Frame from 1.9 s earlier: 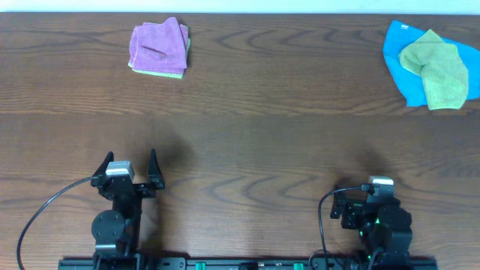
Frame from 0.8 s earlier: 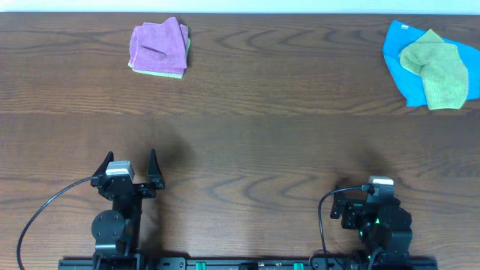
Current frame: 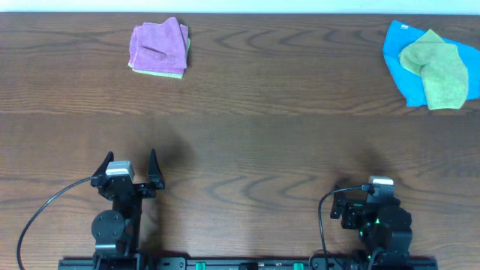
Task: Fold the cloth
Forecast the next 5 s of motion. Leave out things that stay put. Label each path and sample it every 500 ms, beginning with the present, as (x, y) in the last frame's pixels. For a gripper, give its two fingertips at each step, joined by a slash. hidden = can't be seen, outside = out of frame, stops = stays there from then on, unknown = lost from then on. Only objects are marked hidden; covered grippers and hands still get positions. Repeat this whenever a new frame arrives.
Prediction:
green cloth: (437, 69) (437, 69) (437, 69) (437, 69) (437, 69) (437, 69) (437, 69) (438, 69) (408, 69) (359, 69) (299, 77)
robot's right gripper: (337, 188)/(375, 191) (332, 177)/(365, 182) (359, 125)/(392, 142) (407, 79)/(448, 90) (422, 71)/(464, 70) (429, 60)/(468, 57) (424, 63)/(456, 61) (440, 64)/(442, 64) (430, 65)/(430, 65) (387, 40)/(387, 40) (300, 56)/(300, 56)

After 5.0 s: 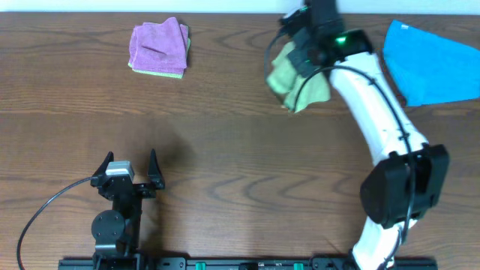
green cloth: (299, 77) (279, 115) (287, 108) (285, 109) (299, 89) (308, 94) (244, 154) (226, 160) (224, 150) (222, 141) (222, 141)
robot's right gripper: (300, 56)/(300, 56) (282, 82)/(283, 81) (277, 104)/(309, 88) (273, 118)/(293, 110) (319, 87)/(319, 87) (317, 92)/(317, 92) (249, 165)/(249, 165) (269, 135)/(297, 126) (238, 155)/(260, 144) (245, 150)/(264, 138) (253, 148)/(259, 144)

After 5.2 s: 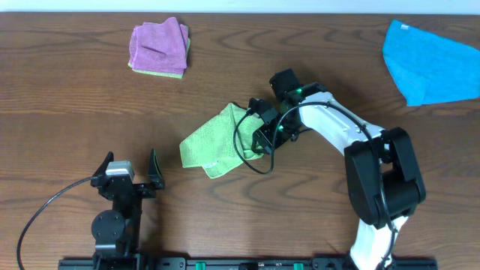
green cloth: (223, 141) (223, 141) (224, 140) (241, 126) (261, 124) (269, 129) (277, 134) (285, 138) (288, 140) stops
robot's right gripper: (253, 151)/(265, 142) (262, 147)/(264, 146) (262, 141)/(262, 141) (286, 81)/(286, 81) (326, 94)/(326, 94) (345, 137)/(345, 137) (346, 154)/(346, 154) (346, 168)/(356, 171) (320, 150)/(353, 155) (262, 162)/(283, 151) (277, 147)/(277, 147)

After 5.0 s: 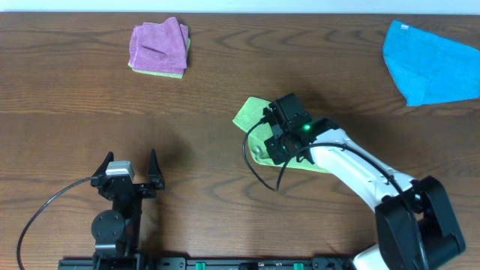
green cloth: (288, 140) (294, 140) (303, 135) stops
robot's left gripper: (113, 153)/(153, 151) (113, 153)/(153, 151) (113, 153)/(153, 151) (113, 153)/(153, 151) (113, 153)/(153, 151) (113, 153)/(153, 151) (119, 149)/(157, 149) (140, 140)/(174, 141) (190, 158)/(221, 153) (227, 145)/(252, 140) (238, 144)/(262, 133)
robot's right gripper: (276, 148)/(277, 148) (312, 122)/(312, 122) (341, 96)/(342, 96) (323, 105)/(360, 102) (317, 118)/(361, 117) (306, 148)/(347, 144) (304, 143)/(345, 139) (307, 155)/(348, 152) (321, 156)/(363, 160) (333, 164)/(366, 173) (332, 167)/(362, 177)

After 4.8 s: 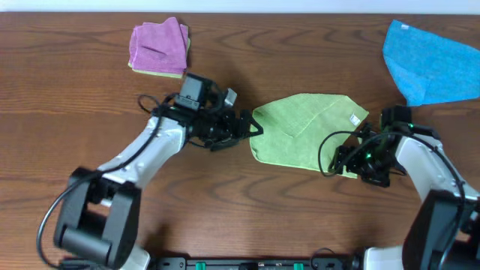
green cloth: (307, 133) (307, 133) (307, 133) (307, 133) (307, 133) (307, 133) (310, 136) (316, 134) (306, 110) (295, 92) (290, 95)
robot's left gripper: (239, 140)/(262, 132) (246, 143)/(269, 133) (248, 157)/(273, 145) (252, 159)/(268, 152) (260, 155)/(260, 155) (260, 155)/(260, 155) (260, 155)/(260, 155) (254, 139)/(254, 138) (253, 88)/(254, 88) (227, 72)/(228, 71) (220, 59)/(221, 58)
robot's right gripper: (330, 169)/(360, 179) (347, 166)/(371, 174) (346, 165)/(369, 174) (347, 165)/(369, 173) (347, 164)/(369, 172) (343, 163)/(359, 168) (345, 169)/(345, 169) (352, 167)/(352, 167) (357, 92)/(357, 92) (356, 94)/(356, 94) (342, 75)/(342, 75)

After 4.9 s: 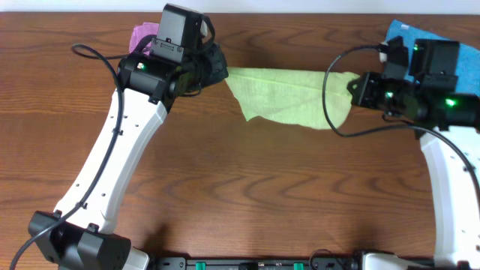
green cloth: (291, 96) (288, 89) (295, 86) (310, 94) (325, 101) (327, 103) (327, 103) (326, 106) (329, 110) (330, 110) (303, 94)
robot's left gripper: (221, 64)/(221, 64) (215, 64)/(215, 63) (208, 33)/(209, 33) (227, 74)/(230, 73) (283, 84)/(291, 81) (302, 104)/(315, 97) (304, 104)/(317, 97) (312, 98)/(315, 97) (312, 107)/(325, 101) (320, 112)/(320, 112) (258, 70)/(258, 70)
robot's right gripper: (347, 83)/(347, 83) (335, 83)/(335, 83) (336, 65)/(336, 65) (337, 77)/(337, 77) (342, 85)/(342, 85) (349, 88)/(349, 88) (346, 93)/(346, 93) (335, 98)/(335, 98) (335, 98)/(335, 98) (336, 98)/(336, 98) (321, 93)/(321, 93)

